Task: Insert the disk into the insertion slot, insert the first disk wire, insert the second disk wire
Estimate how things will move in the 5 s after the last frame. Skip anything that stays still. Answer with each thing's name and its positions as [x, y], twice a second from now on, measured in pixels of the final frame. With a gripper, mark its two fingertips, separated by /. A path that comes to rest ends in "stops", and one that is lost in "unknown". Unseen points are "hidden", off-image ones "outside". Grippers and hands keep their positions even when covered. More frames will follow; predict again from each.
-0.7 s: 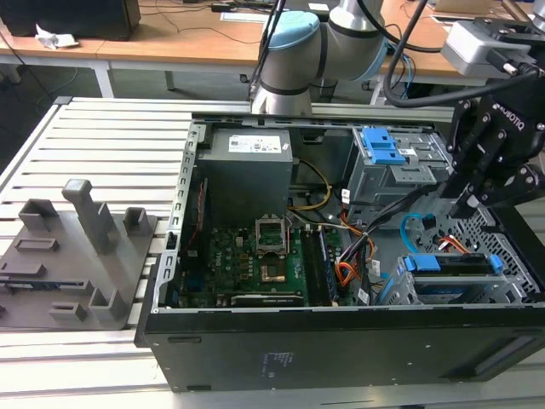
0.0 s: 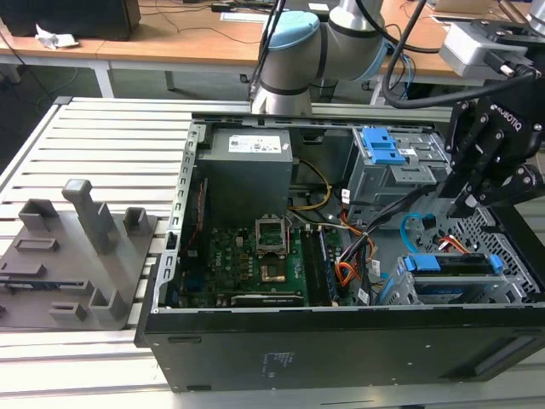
blue SATA cable: [413, 230] [413, 230] [413, 230] [413, 230] [413, 230] [413, 230] [413, 230] [416, 230] [418, 231] [421, 231] [426, 238]
gripper: [447, 195]/[458, 212] [443, 197]/[454, 214] [434, 200]/[444, 217] [424, 205]/[435, 222] [421, 210]/[432, 227] [419, 214]/[431, 231] [423, 220]/[427, 225] [423, 221]/[426, 225] [430, 221]/[433, 225] [438, 223]/[440, 227] [446, 241]/[449, 245]

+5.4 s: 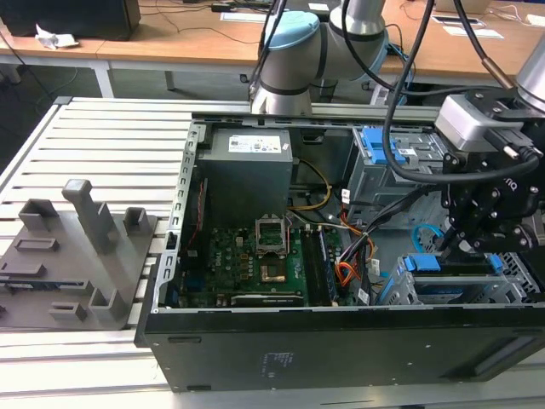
gripper: [449, 248]/[452, 252] [449, 248]/[452, 253] [449, 250]/[452, 254] [452, 249]/[455, 253] [454, 248]/[456, 253] [453, 249]/[456, 254] [453, 251]/[456, 255] [453, 251]/[455, 255] [454, 253]/[456, 258] [454, 248]/[460, 258] [475, 224]/[475, 224]

